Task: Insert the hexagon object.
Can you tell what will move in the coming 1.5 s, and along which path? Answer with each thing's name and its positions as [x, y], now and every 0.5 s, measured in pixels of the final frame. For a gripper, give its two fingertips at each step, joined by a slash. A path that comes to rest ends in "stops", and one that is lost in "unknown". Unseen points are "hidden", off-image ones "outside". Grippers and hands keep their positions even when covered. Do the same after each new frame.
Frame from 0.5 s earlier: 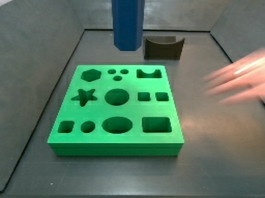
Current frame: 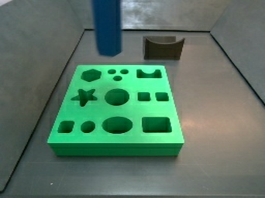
blue hexagonal peg: [107, 17] [84, 24] [81, 35] [81, 41]
robot gripper: outside outside [62, 19]/[92, 22] [63, 25]/[90, 29]

